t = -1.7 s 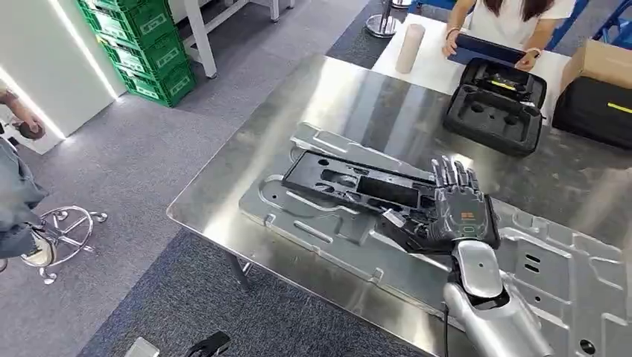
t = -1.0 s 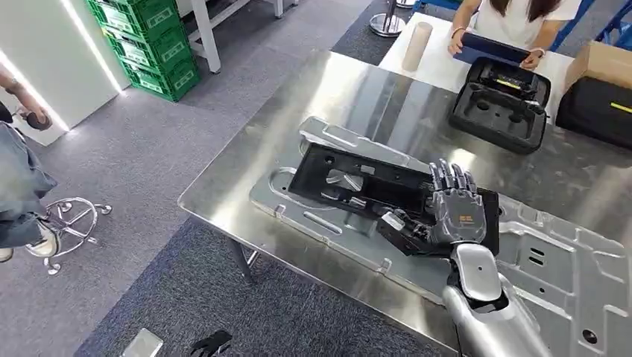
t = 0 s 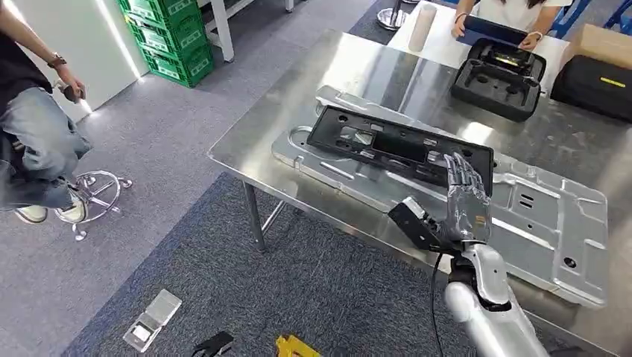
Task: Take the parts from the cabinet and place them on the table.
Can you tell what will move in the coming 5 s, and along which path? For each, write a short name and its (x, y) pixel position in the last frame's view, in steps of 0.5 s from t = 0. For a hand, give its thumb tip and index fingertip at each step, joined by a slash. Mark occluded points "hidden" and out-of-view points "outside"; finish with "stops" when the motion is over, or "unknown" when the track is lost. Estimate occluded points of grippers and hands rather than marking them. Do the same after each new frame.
right robot hand: (407, 199)/(446, 155) (415, 196)/(452, 153) (414, 197)/(451, 156) (411, 201)/(447, 162) (423, 210)/(445, 177) (438, 225)/(455, 194) (450, 235)/(466, 203) (475, 257)/(487, 223) outside outside outside
left hand of person in white shirt: (464, 29)/(462, 36) (456, 13)/(454, 20) (458, 3)/(455, 8) outside outside outside outside outside outside (52, 23)/(56, 31) outside
right hand of person in white shirt: (523, 40)/(518, 47) (515, 21)/(510, 28) (515, 7)/(511, 15) (505, 2)/(502, 7) outside outside outside outside outside (107, 4)/(109, 11) (38, 10)/(41, 18)
hand of person in jeans: (76, 92)/(83, 98) (86, 83)/(92, 89) (99, 67)/(105, 73) (105, 62)/(110, 69) (79, 65)/(84, 72) (17, 99)/(22, 106) outside outside outside outside outside

